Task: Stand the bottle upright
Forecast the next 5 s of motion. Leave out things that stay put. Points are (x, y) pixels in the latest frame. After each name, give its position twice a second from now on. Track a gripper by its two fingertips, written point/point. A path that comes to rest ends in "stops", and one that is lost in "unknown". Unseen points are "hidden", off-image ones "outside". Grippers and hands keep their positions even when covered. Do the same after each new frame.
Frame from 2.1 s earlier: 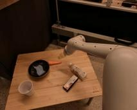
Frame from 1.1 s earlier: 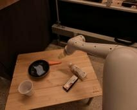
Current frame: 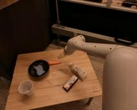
clear plastic bottle: (78, 72) (78, 72) (78, 72) (78, 72) (78, 72) (78, 72) (78, 72) (77, 73) (78, 71) (77, 68) (77, 66)
robot's right gripper: (59, 57)/(69, 51) (61, 58)/(72, 51) (65, 60)/(76, 55) (67, 62)/(76, 57) (64, 65)/(73, 59) (63, 67)/(72, 61) (65, 66)/(70, 63) (66, 66)/(70, 64) (66, 64)/(70, 61) (67, 59)/(70, 56) (67, 57)/(71, 54)

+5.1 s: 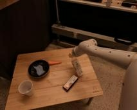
clear plastic bottle: (77, 66) (75, 64) (73, 62) (73, 62) (74, 63) (75, 63) (74, 62) (74, 63) (73, 62) stops
robot's right gripper: (68, 56)/(72, 53) (67, 53)/(71, 51) (67, 52)/(72, 49) (66, 53)/(74, 48) (64, 54)/(74, 48) stops

